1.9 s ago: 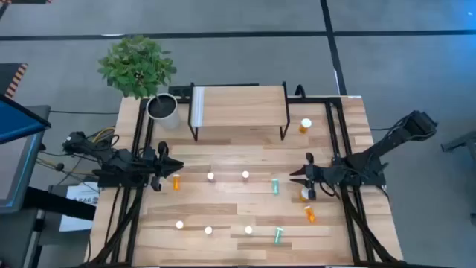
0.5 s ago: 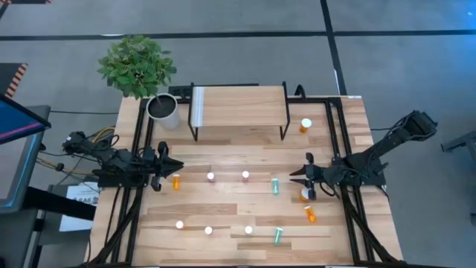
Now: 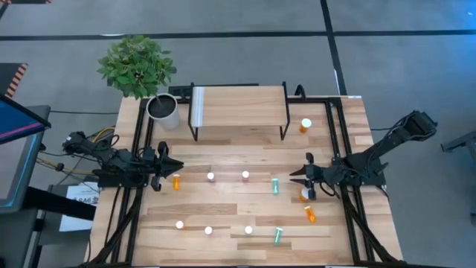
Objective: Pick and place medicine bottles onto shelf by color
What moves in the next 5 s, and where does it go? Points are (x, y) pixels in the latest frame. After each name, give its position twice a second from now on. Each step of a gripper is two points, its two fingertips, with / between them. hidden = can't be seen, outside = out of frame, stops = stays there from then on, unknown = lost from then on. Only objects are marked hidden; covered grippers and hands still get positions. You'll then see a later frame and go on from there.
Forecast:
robot's left gripper: (184, 164)/(183, 166) (184, 164)/(183, 166) (184, 164)/(183, 166) (184, 164)/(183, 166) (180, 146)/(180, 148) (180, 144)/(179, 146) (201, 157)/(201, 159) (203, 160)/(203, 162) (203, 160)/(203, 162) (199, 162)/(199, 165) (208, 170)/(209, 181)
robot's right gripper: (289, 180)/(289, 174) (289, 180)/(289, 174) (289, 180)/(289, 174) (289, 180)/(289, 174) (289, 180)/(289, 174) (289, 180)/(289, 174) (289, 180)/(289, 174) (289, 180)/(289, 174) (285, 172)/(285, 166) (284, 167)/(283, 161) (284, 163)/(284, 156)

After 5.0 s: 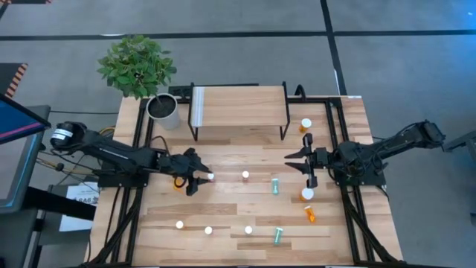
pink medicine bottle: (210, 177) (210, 177) (210, 177) (214, 169) (211, 126) (209, 95) stops
robot's left gripper: (208, 170)/(209, 181) (209, 171)/(211, 181) (211, 173)/(212, 178) (216, 162)/(217, 167) (214, 109)/(216, 114) (208, 92)/(211, 95) stops

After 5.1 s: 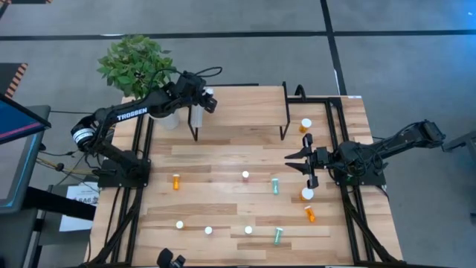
robot's left gripper: (204, 92)/(211, 96) (202, 90)/(210, 95) (198, 87)/(206, 93) (207, 126)/(209, 137) (215, 154)/(214, 167) (216, 160)/(216, 173) (220, 164)/(220, 177) stops
robot's right gripper: (285, 163)/(284, 157) (285, 163)/(284, 157) (285, 162)/(284, 156) (285, 162)/(284, 157) (284, 164)/(283, 159) (283, 164)/(283, 158) (264, 175)/(264, 169) (250, 181)/(252, 168) (249, 179)/(250, 166) (243, 181)/(245, 169) (243, 177)/(245, 166)

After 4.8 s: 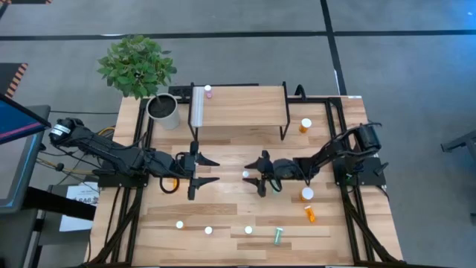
pink medicine bottle: (245, 176) (245, 176) (245, 176) (245, 176) (241, 175) (231, 152) (219, 126) (209, 105) (210, 102) (209, 104) (208, 106)
robot's left gripper: (220, 165)/(219, 178) (220, 165)/(219, 177) (220, 166)/(219, 178) (219, 166)/(219, 179) (206, 165)/(206, 178) (191, 154)/(192, 166) (181, 149)/(181, 160) stops
robot's right gripper: (242, 178)/(245, 166) (243, 178)/(246, 166) (244, 179)/(246, 168) (244, 177)/(245, 170) (241, 175)/(242, 169) (228, 152)/(230, 145) (218, 115)/(220, 109) (207, 104)/(209, 98) stops

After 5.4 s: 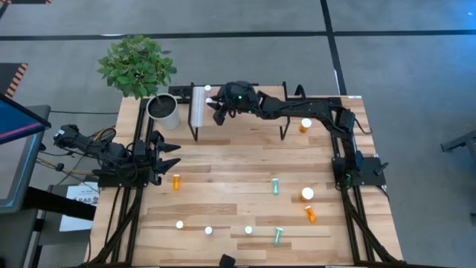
robot's left gripper: (181, 148)/(181, 159) (181, 147)/(181, 158) (181, 147)/(181, 158) (181, 147)/(181, 158) (181, 147)/(181, 158) (183, 149)/(183, 160) (201, 164)/(201, 175) (217, 200)/(215, 212) (213, 225)/(210, 237) (210, 224)/(209, 235) (209, 227)/(209, 234)
robot's right gripper: (207, 105)/(210, 100) (206, 107)/(209, 102) (206, 106)/(210, 100) (206, 107)/(210, 100) (214, 102)/(218, 96) (235, 121)/(237, 115) (263, 159)/(263, 151) (267, 174)/(266, 166) stops

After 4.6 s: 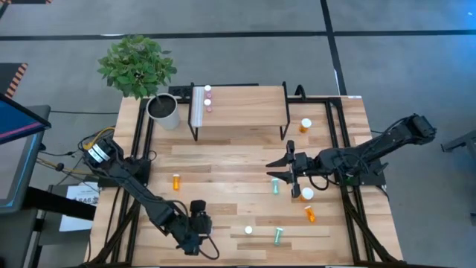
pink medicine bottle: hidden hidden (211, 185) (208, 139) (207, 117) (210, 117) (208, 117) (207, 117) (206, 118) (207, 143) (207, 163)
robot's left gripper: (210, 224)/(209, 235) (209, 228)/(209, 233) (213, 188)/(215, 195) (206, 128)/(209, 132) (205, 113)/(209, 117) (208, 113)/(212, 117) (207, 114)/(210, 118) (205, 114)/(209, 118) (203, 115)/(208, 121) (205, 116)/(210, 122) (200, 147)/(204, 152)

